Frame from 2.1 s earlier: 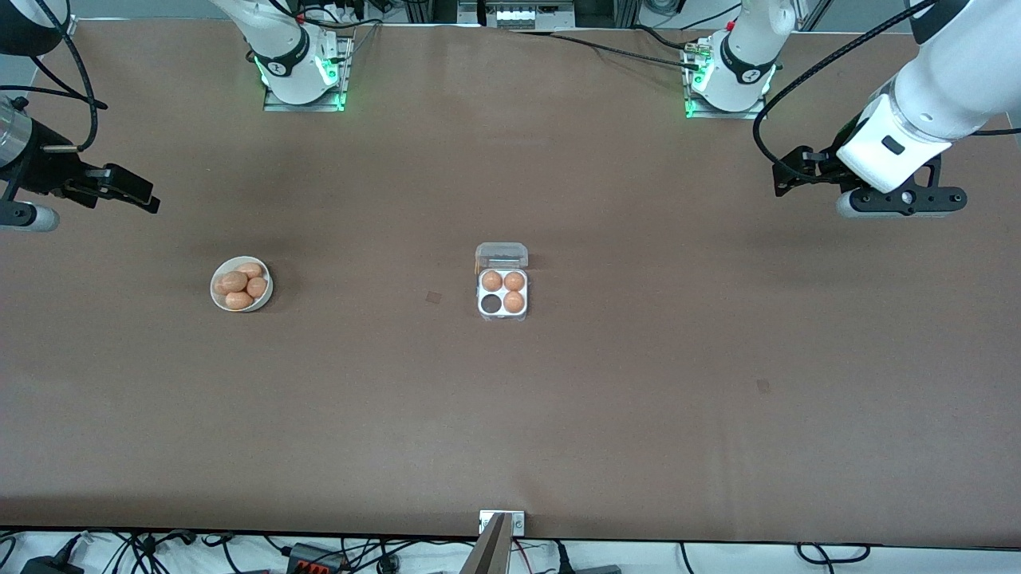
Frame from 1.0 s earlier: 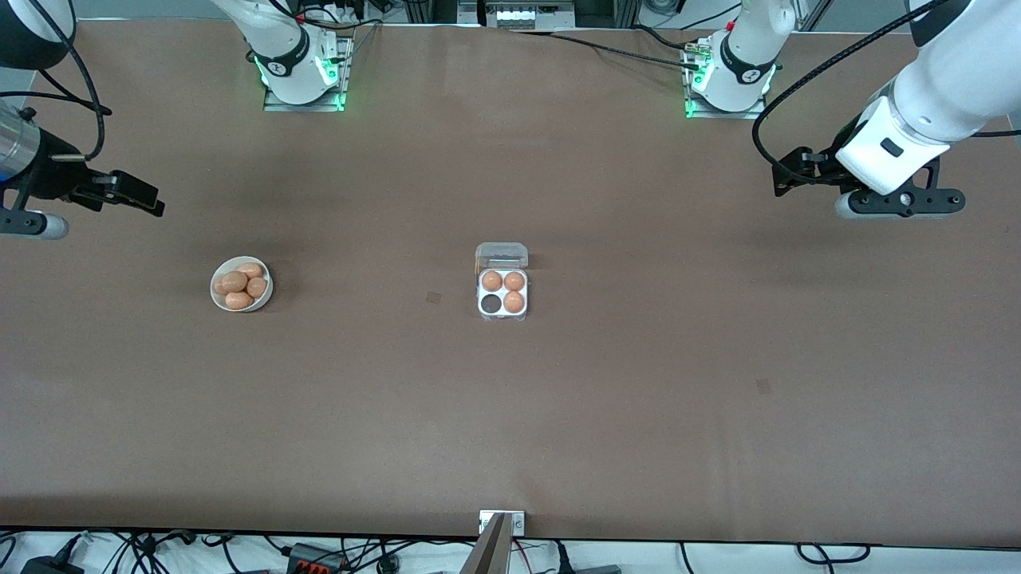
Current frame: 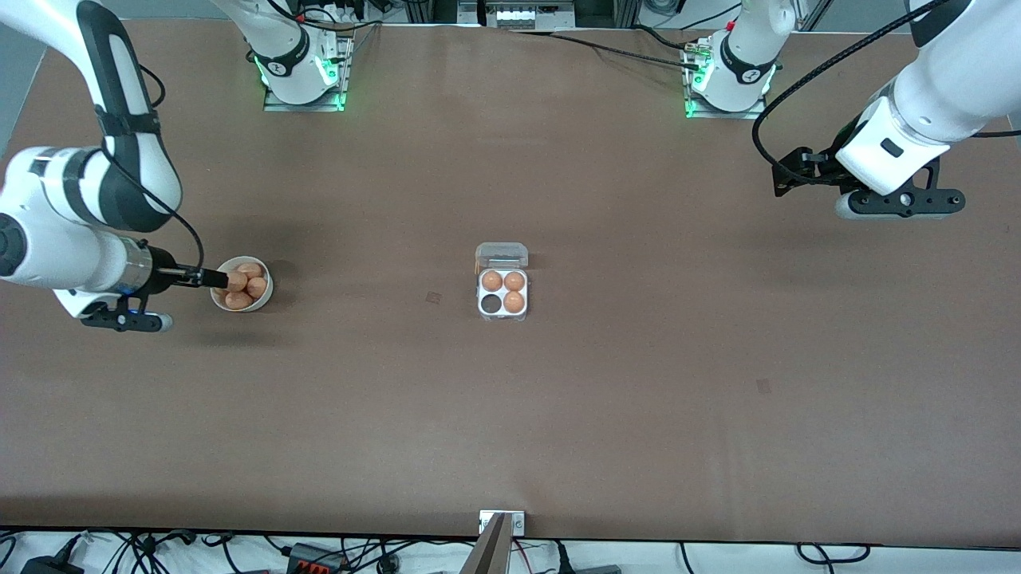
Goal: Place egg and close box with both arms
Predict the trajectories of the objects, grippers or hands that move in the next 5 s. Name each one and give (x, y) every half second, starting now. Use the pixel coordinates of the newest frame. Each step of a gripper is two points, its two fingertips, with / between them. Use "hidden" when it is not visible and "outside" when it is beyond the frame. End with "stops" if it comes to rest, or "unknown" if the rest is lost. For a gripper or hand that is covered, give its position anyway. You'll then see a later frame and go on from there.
brown egg: (233, 282) (233, 282) (233, 282) (233, 282) (233, 285) (266, 296) (393, 304) (464, 302) (498, 298) hidden hidden
robot's left gripper: (778, 191)/(839, 190) (778, 191)/(839, 190) (778, 191)/(839, 190) (778, 191)/(839, 190) (778, 191)/(839, 190) (778, 191)/(839, 190) (778, 191)/(839, 190) (777, 191)/(838, 190) (778, 193)/(833, 193) (785, 194)/(819, 193) (797, 188)/(805, 189)
robot's right gripper: (179, 277)/(224, 282) (204, 282)/(246, 285) (218, 279)/(249, 281) (223, 281)/(244, 282) (207, 288)/(229, 289) (243, 306)/(268, 306) (380, 309)/(404, 312) (453, 297)/(475, 304) (474, 295)/(495, 302) stops

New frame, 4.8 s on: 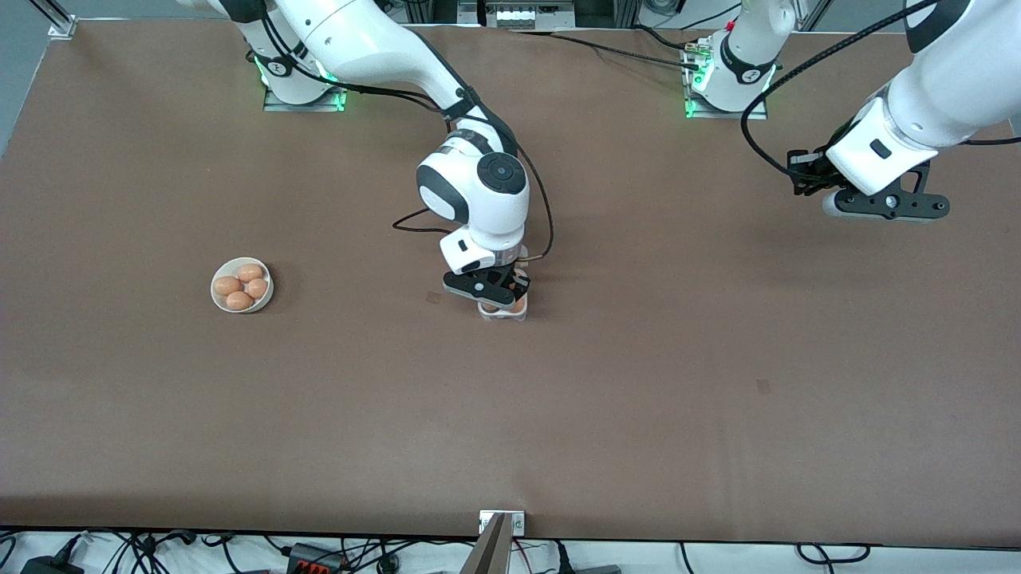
robot's left gripper: (795, 189)/(806, 190) (800, 188)/(801, 188) (800, 188)/(801, 188) (791, 186)/(791, 186) (740, 203)/(740, 204) (659, 218)/(660, 218) (577, 219)/(578, 219) (543, 218)/(543, 218) (522, 213)/(523, 214) (505, 219)/(506, 219) (503, 225)/(503, 225)
robot's right gripper: (478, 297)/(499, 304) (478, 297)/(498, 304) (468, 294)/(505, 306) (432, 303)/(476, 319) (344, 284)/(395, 297) (179, 276)/(238, 277) (86, 250)/(144, 248) (114, 218)/(167, 217) stops

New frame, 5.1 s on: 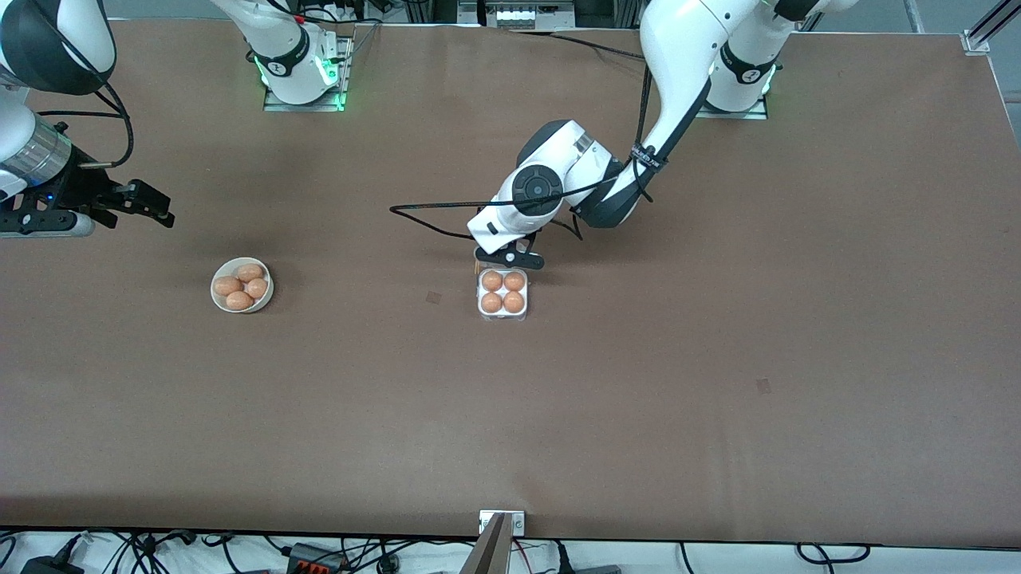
robot's left gripper: (503, 225)/(503, 225) (501, 230)/(501, 230) (502, 240)/(502, 240) (502, 254)/(502, 254) (498, 258)/(499, 258) (507, 273)/(508, 273) (506, 288)/(507, 288) (511, 301)/(515, 301) (543, 304)/(582, 305) (637, 292)/(692, 294) (726, 265)/(782, 260)
robot's right gripper: (116, 223)/(169, 223) (118, 222)/(171, 221) (119, 222)/(172, 221) (120, 222)/(173, 221) (121, 221)/(173, 220) (120, 221)/(173, 220) (120, 220)/(173, 219) (118, 219)/(171, 217) (118, 218)/(171, 216) (120, 214)/(173, 213) (87, 199)/(144, 197)

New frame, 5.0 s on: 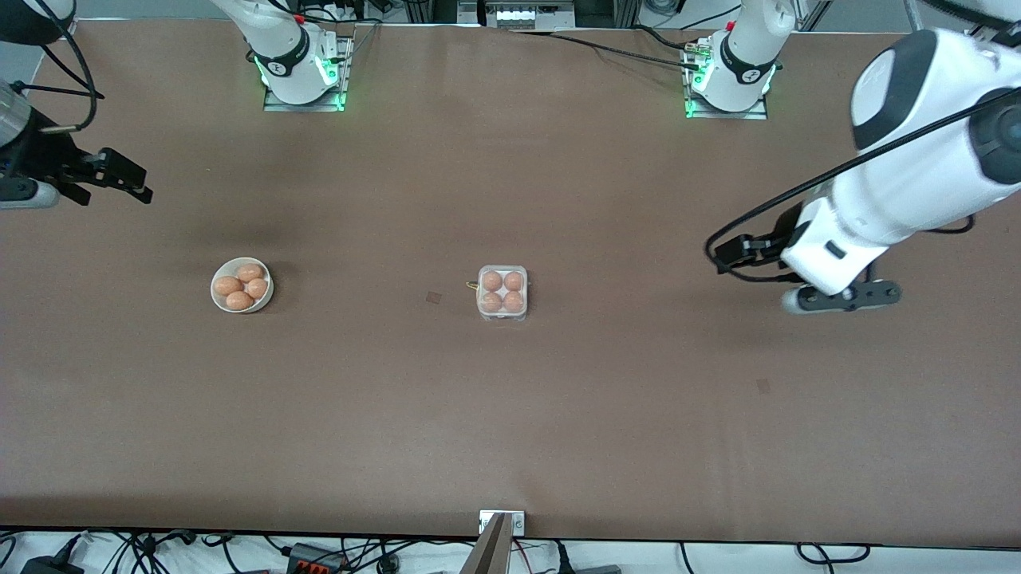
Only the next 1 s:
robot's left gripper: (721, 266)/(778, 262) (797, 211)/(854, 201) (805, 198)/(863, 192)
robot's right gripper: (89, 200)/(146, 198) (73, 187)/(131, 186) (72, 191)/(128, 191)

